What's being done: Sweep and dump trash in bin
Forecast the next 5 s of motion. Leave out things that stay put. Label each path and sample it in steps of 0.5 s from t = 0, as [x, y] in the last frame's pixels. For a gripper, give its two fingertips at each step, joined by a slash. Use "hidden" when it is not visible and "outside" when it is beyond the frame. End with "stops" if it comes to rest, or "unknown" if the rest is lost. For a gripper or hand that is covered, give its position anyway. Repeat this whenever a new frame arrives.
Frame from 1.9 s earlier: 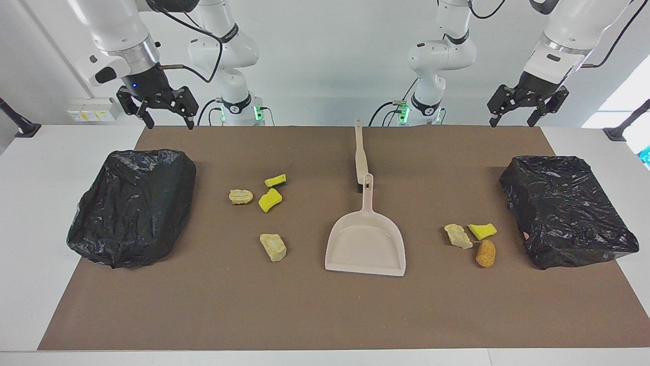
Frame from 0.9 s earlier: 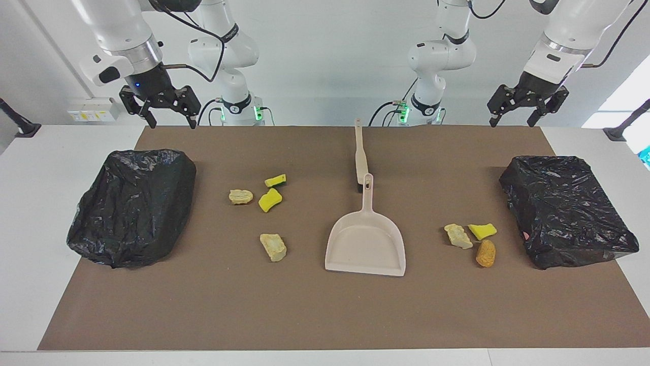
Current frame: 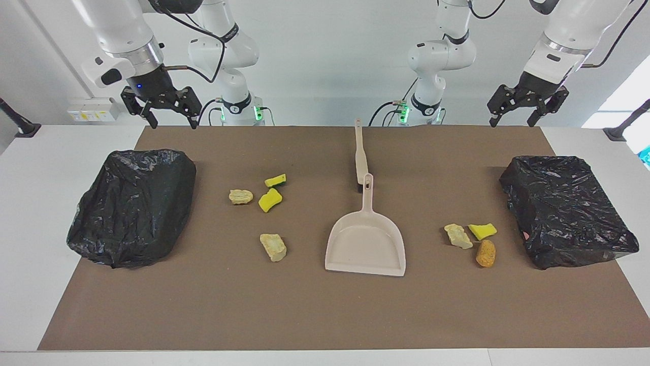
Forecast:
robot's left gripper: [495, 125]/[530, 124] [495, 125]/[530, 124] [494, 124]/[529, 124] [494, 125]/[529, 124] [493, 125]/[527, 124] [482, 125]/[517, 125] [418, 119]/[450, 121] [367, 119]/[395, 124] [345, 129]/[369, 132] [342, 137]/[365, 140] [353, 138]/[363, 139]
robot's right gripper: [157, 126]/[193, 127] [158, 125]/[194, 126] [162, 126]/[199, 126] [162, 125]/[199, 125] [162, 126]/[199, 126] [162, 126]/[198, 126] [163, 127]/[199, 127] [175, 139]/[210, 138] [198, 162]/[233, 162] [230, 185]/[264, 184] [237, 186]/[271, 185]

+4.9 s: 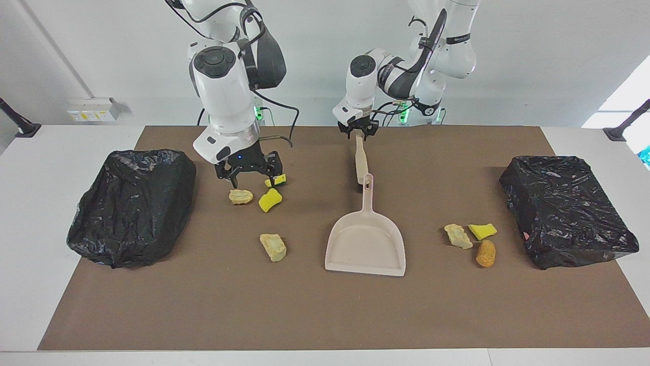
beige dustpan: [366, 239] [366, 239] [370, 240] [372, 242] [373, 243] [373, 243] [373, 243] [373, 242] [370, 245] [358, 251] [345, 244]
beige hand brush with black bristles: [361, 159] [363, 160] [383, 156] [427, 155] [468, 169] [504, 189] [513, 215] [510, 230] [491, 231] [462, 221] [457, 216]
yellow sponge wedge: [482, 231] [482, 231] [482, 231] [482, 231] [482, 231] [482, 231] [482, 231] [483, 230] [472, 224] [447, 211] [425, 209]
pale yellow chunk: [458, 236] [458, 236] [458, 236] [458, 236] [458, 236] [458, 236] [458, 236] [458, 236] [457, 236] [441, 232] [428, 229]
orange-brown nugget: [485, 253] [485, 253] [485, 253] [485, 253] [485, 253] [485, 253] [485, 253] [485, 253] [480, 253] [452, 251] [435, 247]
robot's left gripper: [348, 138]/[364, 139] [359, 139]/[366, 139] [379, 132]/[386, 133] [422, 123]/[430, 124] [453, 136]/[461, 135] [480, 156]/[488, 155] [492, 188]/[500, 186] [490, 203]/[498, 202] [476, 202]/[484, 201] [451, 191]/[459, 190] [436, 185]/[444, 185]
robot's right gripper: [237, 186]/[271, 184] [240, 186]/[274, 184] [271, 186]/[304, 186] [301, 190]/[333, 192] [337, 187]/[366, 191] [358, 191]/[385, 197] [371, 196]/[399, 202] [378, 197]/[394, 200] [376, 201]/[386, 202] [351, 205]/[361, 206] [322, 197]/[332, 194]

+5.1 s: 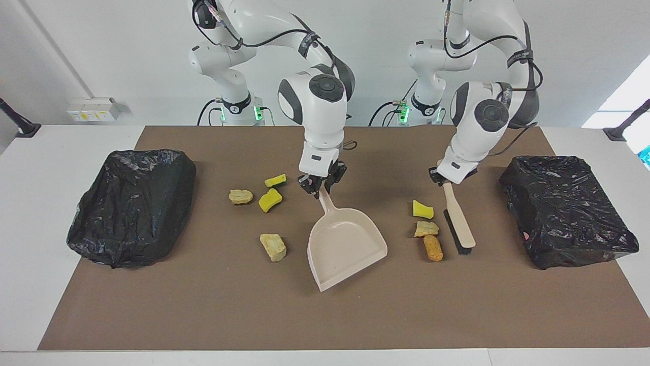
beige dustpan: [343, 243] [339, 219] [331, 213] stops
beige hand brush with black bristles: [457, 216] [475, 212] [440, 209] [397, 199] [374, 187] [408, 192] [459, 222] [455, 244] [412, 232] [376, 210] [365, 201]
yellow sponge wedge: [422, 209] [422, 209] [410, 207] [380, 199] [358, 195] [357, 196] [357, 196] [357, 196] [357, 196] [357, 194] [352, 190]
pale yellow chunk: [427, 229] [427, 230] [415, 233] [389, 235] [371, 234] [370, 232] [370, 232] [370, 232] [367, 230] [349, 217] [336, 212]
orange-brown nugget: [433, 247] [437, 249] [432, 249] [431, 249] [431, 249] [431, 249] [431, 249] [427, 248] [397, 241] [363, 228] [352, 220]
robot's left gripper: [440, 185]/[448, 184] [453, 185]/[461, 183] [425, 183]/[432, 182] [384, 173]/[391, 173] [356, 160]/[363, 161] [398, 162]/[405, 162] [448, 192]/[456, 191] [451, 214]/[459, 214] [407, 203]/[415, 204] [372, 183]/[379, 184] [354, 172]/[361, 173]
robot's right gripper: [317, 197]/[326, 193] [301, 195]/[306, 187] [286, 201]/[288, 192] stops

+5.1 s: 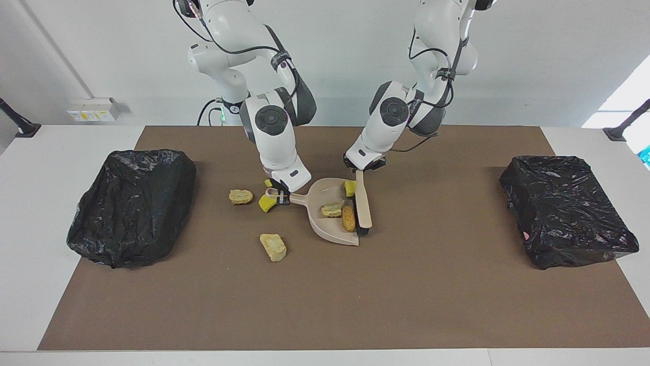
beige dustpan: [329, 208] [330, 207] [334, 206] [296, 205] [242, 205] [175, 192] [117, 170] [95, 165] [87, 166] [90, 164] [123, 172]
beige hand brush with black bristles: [362, 198] [384, 200] [401, 171] [387, 159] [365, 157] stops
yellow sponge wedge: [350, 188] [348, 188] [353, 186] [318, 184] [268, 183] [205, 172] [153, 156] [136, 157] [138, 170] [132, 173] [129, 172]
pale yellow chunk: [332, 210] [333, 208] [337, 207] [299, 207] [247, 207] [180, 193] [129, 173] [121, 173] [140, 186] [143, 188] hidden
orange-brown nugget: [348, 218] [349, 216] [353, 213] [316, 213] [264, 212] [199, 199] [151, 185] [153, 198] stops
robot's left gripper: [354, 171]/[361, 172] [368, 172]/[375, 171] [385, 141]/[393, 140] [374, 131]/[381, 130] [354, 132]/[361, 132] [355, 137]/[362, 137] [355, 139]/[362, 139] [348, 139]/[371, 137] [369, 154]/[393, 151] [409, 154]/[436, 153] [448, 144]/[477, 145]
robot's right gripper: [286, 204]/[287, 195] [286, 206]/[286, 197] [288, 204]/[289, 195] [247, 201]/[249, 192] [188, 204]/[190, 195] [115, 184]/[120, 175] [52, 148]/[59, 139] [36, 136]/[43, 127] [27, 132]/[35, 123] [22, 126]/[31, 117] [64, 137]/[73, 129]

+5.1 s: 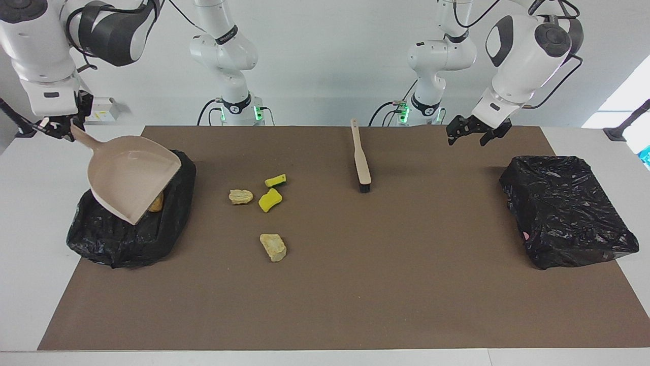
beige dustpan: [128, 174] [172, 196] [229, 221] [297, 241] [346, 248] [367, 253] stops
robot's left gripper: [453, 143]/[482, 144] [475, 145]/[507, 145] [475, 150]/[508, 150] [483, 140]/[517, 140] [490, 121]/[526, 121] [489, 122]/[525, 121] [489, 122]/[524, 122] [490, 129]/[526, 130] [450, 173]/[484, 176] [394, 189]/[426, 194] [370, 191]/[399, 197]
robot's right gripper: [70, 139]/[80, 131] [138, 148]/[150, 143] [215, 168]/[227, 165] [292, 188]/[303, 187] [344, 200]/[354, 200] [360, 208]/[370, 208] [342, 208]/[370, 209] [339, 169]/[369, 168] [333, 142]/[361, 141] [343, 136]/[368, 134] [343, 140]/[367, 139]

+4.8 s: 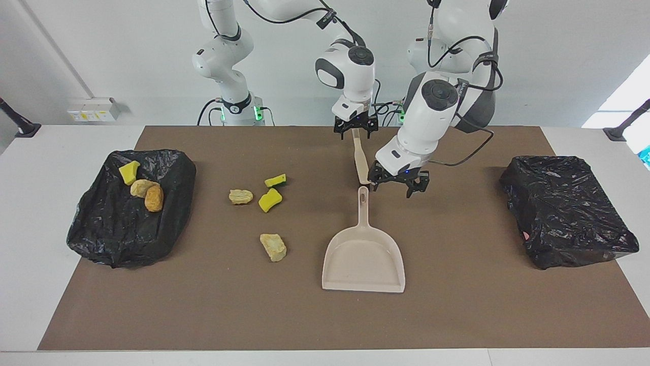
beige dustpan: [364, 256] [364, 256] [364, 256] [364, 256] [361, 256] [371, 259] [379, 254] [379, 242] [372, 231] [366, 215] [363, 207]
beige hand brush with black bristles: [362, 160] [362, 160] [358, 160] [348, 161] [323, 165] [286, 172] [246, 180] [223, 183] [233, 179] [250, 177] [262, 178]
pale ridged oval piece: [241, 196] [241, 196] [241, 196] [241, 196] [241, 196] [241, 196] [241, 196] [241, 195] [245, 190] [260, 189] [271, 189]
thin yellow sponge piece: [275, 180] [275, 180] [275, 180] [275, 180] [275, 180] [275, 180] [275, 180] [275, 180] [276, 180] [283, 181] [289, 183]
robot's left gripper: [377, 189]/[408, 195] [364, 194]/[392, 200] [350, 200]/[378, 205] [350, 203]/[377, 208] [358, 207]/[369, 208] [369, 209]/[379, 211] [394, 202]/[403, 206] [408, 198]/[416, 204] [406, 192]/[414, 199] [402, 178]/[408, 185] [404, 178]/[409, 185]
robot's right gripper: [343, 138]/[367, 137] [345, 141]/[364, 140] [352, 141]/[359, 141] [348, 141]/[355, 142] [326, 142]/[333, 144] [296, 146]/[303, 149] [253, 153]/[260, 155] [219, 157]/[226, 156] [227, 157]/[234, 155] [250, 153]/[257, 153] [269, 154]/[276, 155]

